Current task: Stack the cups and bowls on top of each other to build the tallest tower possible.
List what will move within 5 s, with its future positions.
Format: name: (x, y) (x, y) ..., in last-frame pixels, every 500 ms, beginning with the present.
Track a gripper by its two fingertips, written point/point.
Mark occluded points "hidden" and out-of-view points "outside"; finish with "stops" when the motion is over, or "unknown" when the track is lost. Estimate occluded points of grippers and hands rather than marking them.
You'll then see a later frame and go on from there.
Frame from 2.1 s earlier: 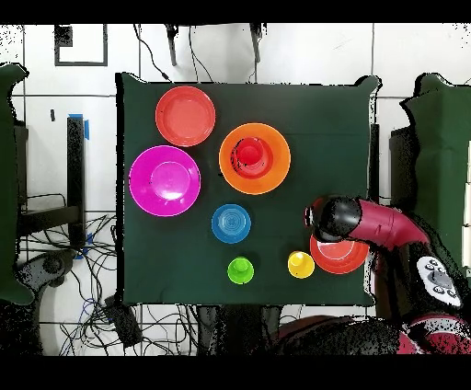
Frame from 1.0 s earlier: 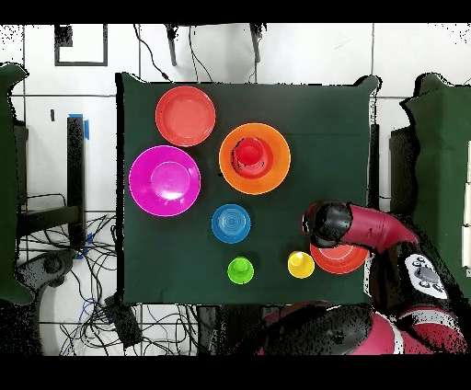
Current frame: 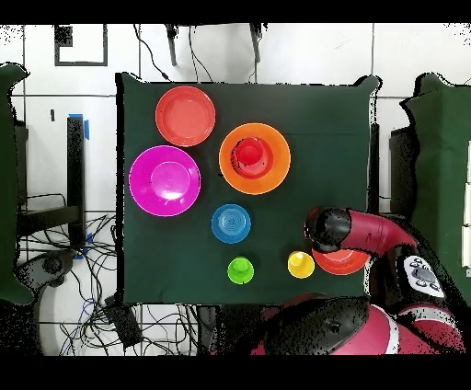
red bowl: (341, 246) (343, 246) (344, 244) (343, 235) (340, 214) (339, 208) (344, 202) (345, 195) (342, 189) (339, 183) (337, 178)
gripper: (314, 229)/(327, 229) (314, 233)/(318, 233) (317, 231)/(319, 231) (318, 227)/(319, 227) (315, 220)/(315, 220) (315, 214)/(315, 214) (319, 207)/(319, 207) (319, 201)/(319, 201) (316, 197)/(316, 197) (311, 190)/(311, 190) (308, 186)/(308, 186)

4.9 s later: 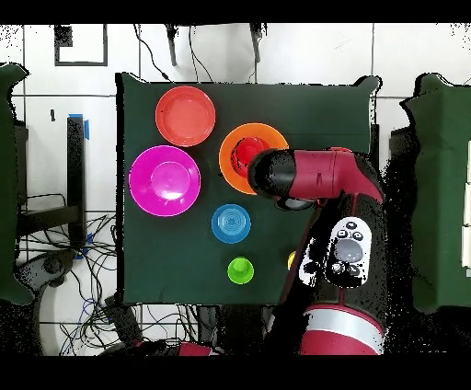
red bowl: (337, 180) (335, 174) (334, 165) (330, 158) (324, 158) (322, 158) (321, 152) (311, 145) (305, 141) (304, 143) (297, 144)
gripper: (309, 188)/(309, 188) (308, 183)/(308, 183) (306, 176)/(306, 176) (300, 165)/(300, 165) (292, 162)/(292, 162) (288, 162)/(288, 162) (288, 158)/(288, 158) (281, 149)/(281, 149) (271, 142)/(271, 142) (271, 141)/(271, 141) (266, 144)/(266, 144)

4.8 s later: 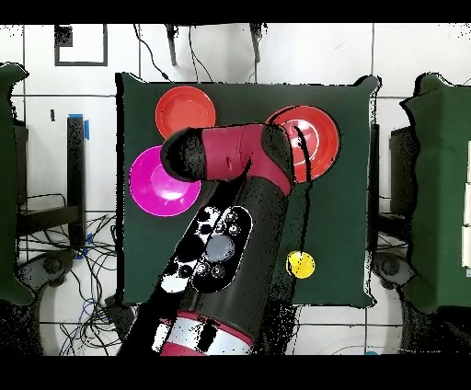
red bowl: (300, 144) (290, 144) (284, 145) (285, 149) (282, 153) (278, 149) (275, 146) (273, 146) (268, 146) (263, 147) (260, 149)
gripper: (268, 143)/(268, 143) (256, 144)/(256, 144) (252, 143)/(252, 143) (255, 147)/(255, 147) (253, 152)/(253, 152) (249, 146)/(249, 146) (245, 144)/(245, 144) (243, 144)/(243, 144) (239, 145)/(239, 145) (234, 144)/(234, 144) (230, 145)/(230, 145)

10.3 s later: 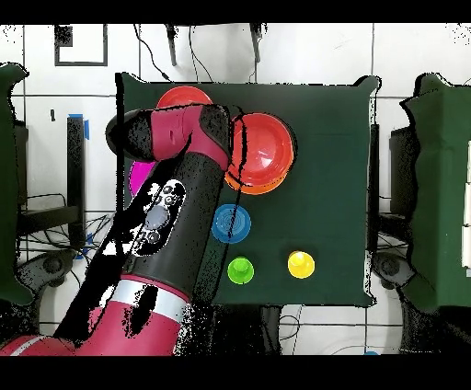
gripper: (227, 147)/(227, 147) (227, 147)/(227, 147) (228, 150)/(228, 150) (221, 149)/(235, 150) (221, 149)/(235, 150) (221, 148)/(235, 149) (218, 138)/(233, 140) (213, 137)/(228, 139) (209, 141)/(224, 144) (204, 142)/(219, 145) (195, 142)/(210, 146)

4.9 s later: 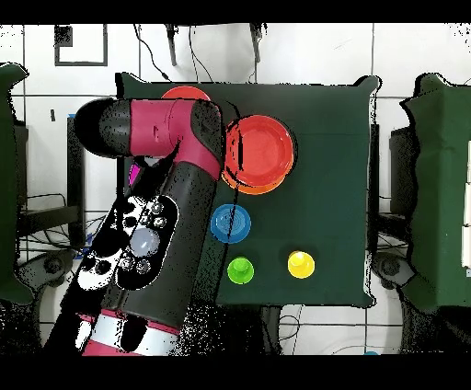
gripper: (197, 142)/(213, 145) (193, 142)/(208, 146) (196, 145)/(210, 150) (199, 154)/(213, 158) (195, 158)/(209, 162) (190, 158)/(204, 163) (190, 165)/(204, 171) (193, 173)/(206, 180) (194, 182)/(207, 189) stops

